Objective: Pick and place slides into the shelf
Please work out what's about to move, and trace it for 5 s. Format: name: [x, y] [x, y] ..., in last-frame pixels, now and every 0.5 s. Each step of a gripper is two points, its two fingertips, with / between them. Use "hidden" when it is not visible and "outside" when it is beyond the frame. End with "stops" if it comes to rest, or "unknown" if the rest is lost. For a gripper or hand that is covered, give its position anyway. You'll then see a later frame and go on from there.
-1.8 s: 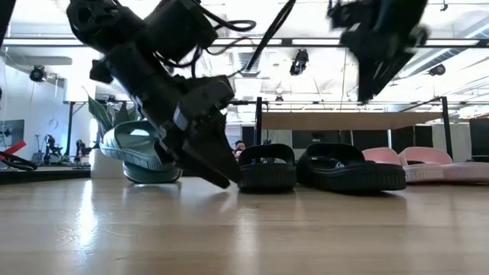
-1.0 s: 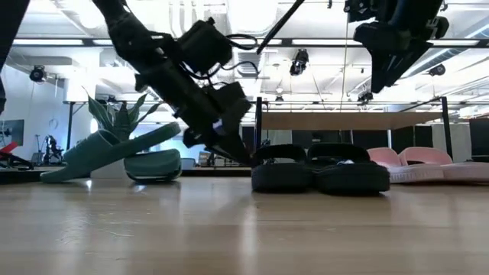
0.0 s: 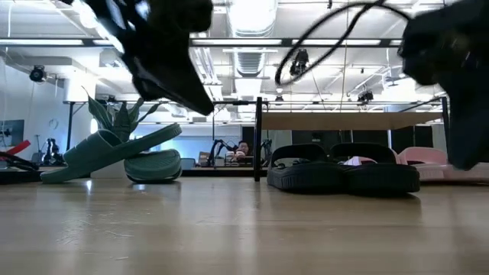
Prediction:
black slide: [304, 170] [303, 170] [298, 169] [293, 168] stops
black slide: [373, 170] [360, 170] [356, 170] [354, 170] [351, 169] [346, 169] [342, 169] [339, 169] [336, 168] stops
robot's left gripper: [213, 109]/[213, 109] [225, 119]/[225, 118] [308, 168]/[308, 168] [304, 179]/[304, 179] [303, 147]/[303, 147] [297, 151]/[297, 151] [287, 160]/[287, 160] [305, 156]/[305, 156] [303, 154]/[303, 154] [282, 152]/[282, 152] [244, 125]/[244, 125]
robot's right gripper: [454, 165]/[454, 166] [393, 184]/[394, 184] [407, 129]/[408, 129] [442, 119]/[443, 119] [396, 172]/[397, 172] [367, 157]/[367, 157] [388, 135]/[388, 135] [383, 173]/[383, 173] [360, 170]/[360, 170] [460, 158]/[461, 158] outside

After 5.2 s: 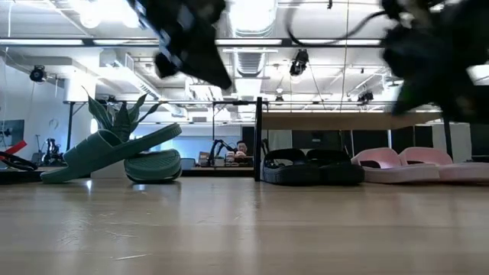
green slide: [109, 154] [109, 154] [109, 154] [109, 154] [109, 154] [109, 154] [109, 154] [109, 153] [129, 121] [197, 55] [272, 49]
robot's left gripper: [230, 84]/[230, 84] [131, 79]/[131, 78] [43, 93]/[42, 93] [26, 88]/[26, 88] [61, 91]/[61, 91] [88, 99]/[97, 99] [92, 119]/[105, 124] [92, 135]/[103, 142] [106, 138]/[106, 138] [198, 32]/[198, 32] [263, 34]/[263, 34]
robot's right gripper: [396, 120]/[396, 120] [269, 80]/[274, 91] [177, 66]/[191, 89] [141, 83]/[155, 103] [199, 85]/[215, 96] [229, 82]/[245, 91] [319, 48]/[336, 57] [361, 62]/[382, 73] [363, 69]/[383, 79] [370, 48]/[388, 60] [383, 26]/[398, 40]

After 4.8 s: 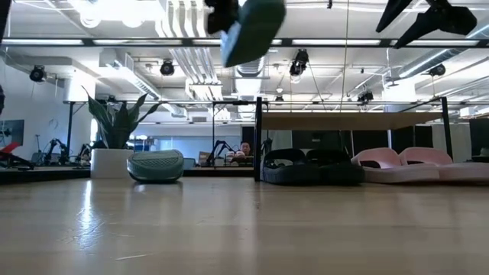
green slide: [253, 29] [301, 78] [325, 88] [341, 95] [338, 99] [329, 103] [323, 102] stops
robot's left gripper: [240, 29]/[240, 29] [288, 67]/[288, 67] [319, 80]/[319, 80] [320, 92]/[321, 93] [313, 82]/[316, 93] [307, 73]/[311, 86] [302, 85]/[305, 96] [256, 60]/[262, 61] [174, 93]/[183, 93] [155, 120]/[166, 122] [126, 134]/[145, 127]
robot's right gripper: [377, 34]/[393, 48] [388, 20]/[402, 35] [390, 28]/[405, 42] [389, 30]/[405, 44] [388, 33]/[404, 47] [383, 27]/[399, 41] [386, 32]/[395, 39] [383, 31]/[391, 38] [378, 36]/[386, 43] [365, 42]/[373, 50] [313, 37]/[320, 48]

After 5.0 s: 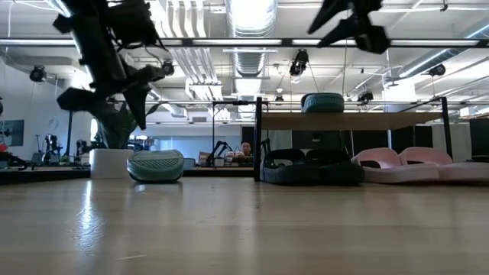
green slide: [156, 166] [156, 166] [148, 161] [160, 163] [160, 164] [160, 165] [160, 163] [160, 163] [160, 163] [160, 163] [165, 152]
robot's left gripper: [126, 134]/[145, 127] [157, 128]/[172, 117] [100, 163]/[121, 161] [132, 102]/[149, 92] [166, 129]/[182, 123] [144, 142]/[162, 136] [140, 76]/[155, 65] [123, 59]/[135, 44] [114, 59]/[124, 44] [109, 57]/[118, 41] [109, 58]/[119, 43]
robot's right gripper: [313, 37]/[320, 48] [277, 72]/[284, 82] [275, 64]/[281, 75] [265, 70]/[270, 79] [232, 44]/[236, 54] [260, 50]/[264, 58] [225, 62]/[229, 70] [186, 105]/[192, 111] [176, 138]/[194, 155] [170, 140]/[185, 157] [180, 141]/[181, 142]

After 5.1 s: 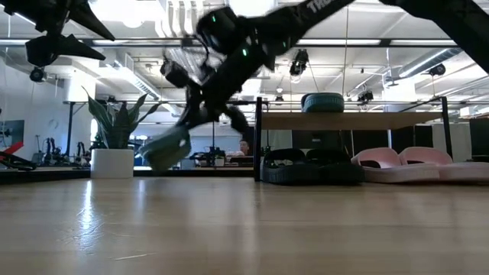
green slide: [166, 149] [180, 156] [194, 164] [203, 168] [203, 168] [203, 169] [203, 169] [203, 169] [179, 166] [145, 139] [139, 162]
robot's left gripper: [109, 59]/[119, 44] [111, 55]/[122, 40] [122, 54]/[132, 38] [135, 73]/[146, 57] [172, 95]/[177, 83] [203, 143]/[209, 134] [184, 138]/[194, 126] [194, 162]/[211, 141] [211, 152]/[212, 151] [157, 96]/[157, 96] [173, 154]/[175, 151]
robot's right gripper: [179, 128]/[180, 129] [211, 105]/[211, 104] [246, 138]/[242, 135] [238, 115]/[239, 110] outside outside outside/[365, 7] outside/[362, 11] outside/[363, 11] [344, 15]/[362, 27] [327, 10]/[344, 26]

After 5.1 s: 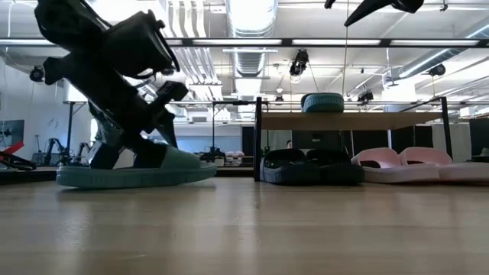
green slide: [139, 170] [138, 169] [142, 169] [142, 169] [142, 168] [164, 87] [244, 40] [271, 85] [281, 92] stops
robot's left gripper: [172, 156]/[176, 150] [170, 158]/[189, 141] [182, 74]/[180, 79] [163, 147]/[153, 163] [173, 161]/[171, 167] [190, 95]/[190, 95] [250, 39]/[250, 39] [264, 76]/[264, 76] [273, 91]/[273, 91] [269, 90]/[274, 94] [266, 67]/[273, 74]
robot's right gripper: [327, 10]/[344, 26] [327, 10]/[345, 26] [328, 14]/[344, 29] [327, 22]/[345, 36] [327, 25]/[344, 38] [330, 2]/[346, 16] outside outside outside/[369, 8] [353, 4]/[368, 16] [359, 10]/[375, 21]

